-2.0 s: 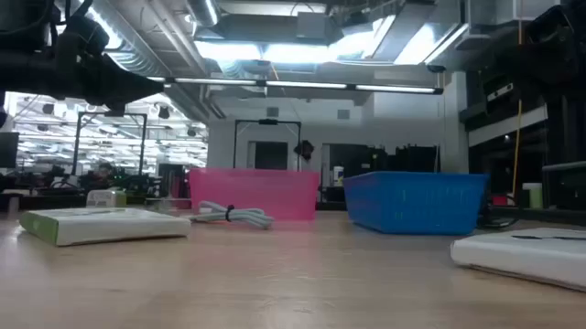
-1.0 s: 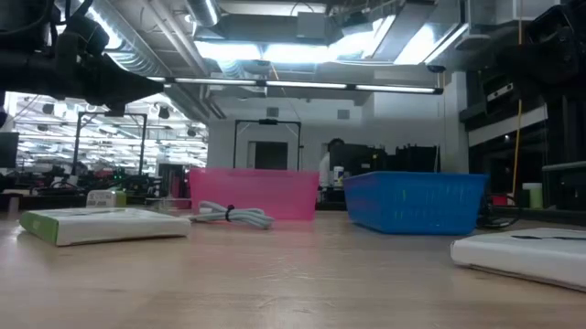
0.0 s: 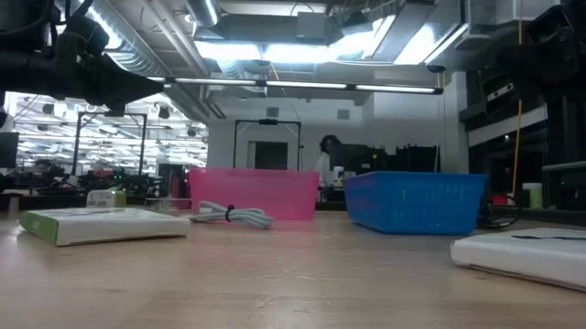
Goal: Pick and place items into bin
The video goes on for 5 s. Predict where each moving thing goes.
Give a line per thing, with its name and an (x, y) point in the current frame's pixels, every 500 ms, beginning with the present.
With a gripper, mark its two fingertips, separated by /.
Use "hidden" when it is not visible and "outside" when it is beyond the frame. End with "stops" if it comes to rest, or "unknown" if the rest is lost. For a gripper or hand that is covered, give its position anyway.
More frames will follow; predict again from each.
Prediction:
robot's left gripper: (162, 90)/(162, 90) (162, 90)/(162, 90) (162, 90)/(162, 90) (162, 90)/(162, 90) (162, 90)/(162, 90) (162, 90)/(162, 90) (158, 61)/(158, 61) (178, 65)/(178, 65) (187, 98)/(187, 98) (190, 94)/(190, 94) (194, 92)/(194, 92)
robot's right gripper: (498, 54)/(498, 54) (498, 54)/(498, 54) (498, 54)/(497, 54) (498, 54)/(497, 54) (497, 54)/(497, 54) (497, 53)/(497, 53) (477, 66)/(477, 66) (438, 62)/(438, 62) (415, 78)/(415, 78) (414, 103)/(414, 103) (435, 117)/(435, 117)

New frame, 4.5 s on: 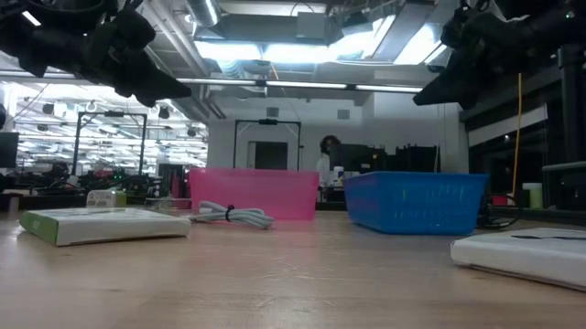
coiled black cable: (491, 213) (491, 213) (491, 213) (491, 213) (491, 213) (491, 213) (493, 214) (491, 205) (461, 172) (415, 131) (372, 92)
robot's left gripper: (190, 94)/(190, 94) (194, 92)/(194, 92) (201, 66)/(201, 66) (202, 59)/(202, 59) stops
robot's right gripper: (414, 103)/(414, 103) (435, 117)/(435, 117) (471, 132)/(471, 132) (483, 149)/(483, 149) (477, 175)/(487, 176) (465, 201)/(481, 202) (479, 228)/(496, 229) (488, 228)/(490, 228) (457, 179)/(458, 179) (398, 118)/(399, 119) (349, 78)/(350, 79)

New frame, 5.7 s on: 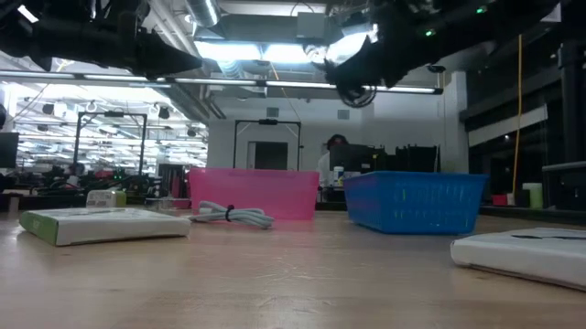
coiled black cable: (342, 78) (302, 92) (272, 121) (262, 153) (262, 156) hidden hidden hidden hidden hidden hidden
robot's left gripper: (201, 64)/(201, 64) (201, 67)/(201, 67) (200, 72)/(200, 72) (200, 72)/(200, 72) (200, 72)/(200, 72) (199, 77)/(199, 77) (192, 99)/(192, 99) (186, 100)/(186, 100) (186, 100)/(186, 100) (187, 101)/(187, 101) (190, 107)/(186, 103)
robot's right gripper: (326, 82)/(326, 82) (279, 101)/(279, 101) (266, 125)/(266, 126) (259, 167)/(259, 167) (258, 168)/(259, 168) (255, 154)/(256, 154) (255, 103)/(255, 103) (271, 91)/(271, 91) (314, 65)/(314, 65) (330, 92)/(330, 92) (331, 95)/(331, 95)

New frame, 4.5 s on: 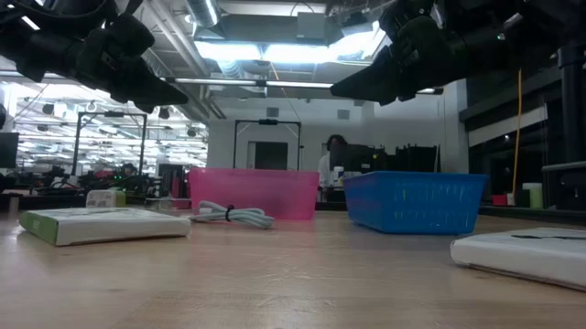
small green and white box: (106, 201) (106, 201) (106, 201) (106, 201) (106, 201) (106, 201) (107, 201) (108, 201) (110, 201) (116, 190) (166, 139)
robot's left gripper: (187, 101)/(187, 101) (190, 107)/(186, 103) (190, 111)/(188, 101) (180, 126)/(183, 118) (115, 156)/(130, 155) (102, 170)/(127, 174) (99, 189)/(128, 195) (101, 200)/(129, 208) (101, 203)/(119, 209) (106, 197)/(114, 199) (162, 141)/(168, 135)
robot's right gripper: (330, 92)/(330, 92) (331, 95)/(331, 95) (331, 95)/(331, 95) (329, 98)/(329, 98) (329, 100)/(329, 100) (334, 114)/(334, 114) (337, 121)/(337, 121) stops

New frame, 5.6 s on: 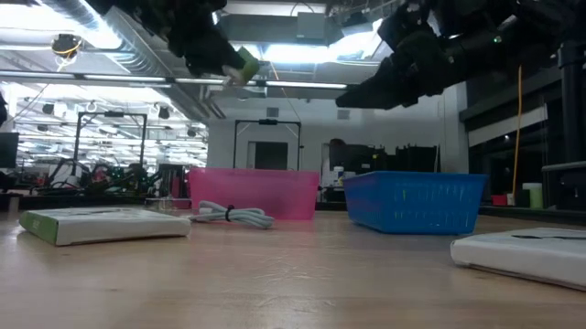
small green and white box: (239, 68) (283, 78) (339, 101) (376, 151) (390, 171) (404, 191) (416, 207) stops
robot's left gripper: (244, 76)/(243, 68) (290, 83)/(288, 74) (341, 107)/(342, 101) (376, 154)/(379, 153) (381, 162)/(384, 161) (384, 154)/(388, 154) (338, 104)/(336, 99) (250, 102)/(247, 99) (186, 124)/(186, 124) (111, 127)/(111, 127) (64, 151)/(64, 151)
robot's right gripper: (336, 103)/(336, 103) (356, 69)/(356, 69) (369, 54)/(369, 54) (370, 67)/(370, 67) (373, 73)/(373, 73) (373, 73)/(373, 73) (373, 82)/(373, 82) (367, 56)/(367, 56) (343, 36)/(343, 36) (270, 44)/(270, 44) (241, 48)/(240, 50)

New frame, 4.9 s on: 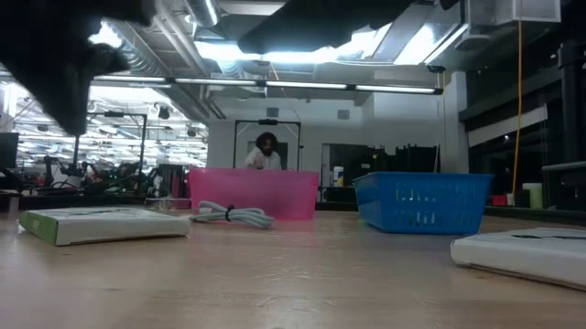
flat white box with green side: (103, 226) (103, 226) (103, 226) (103, 220) (103, 217) (103, 218) (104, 219) (105, 214) (94, 199) (98, 178) (106, 169)
robot's left gripper: (76, 137)/(76, 137) (49, 183)/(49, 183) (44, 196)/(44, 196) (36, 216)/(36, 216) (34, 225)/(34, 225) (34, 225)/(34, 225) (35, 226)/(35, 226) (31, 225)/(30, 225) (28, 225)/(28, 225) (33, 221)/(32, 221) (49, 195)/(48, 195)
robot's right gripper: (239, 46)/(239, 47) (242, 49)/(241, 52) (235, 87)/(234, 88) (228, 101)/(229, 100) (214, 134)/(214, 130) (179, 201)/(182, 186) (179, 222)/(182, 204) (178, 216)/(180, 198) (151, 192)/(155, 173) (138, 166)/(139, 164) (154, 136)/(155, 135)

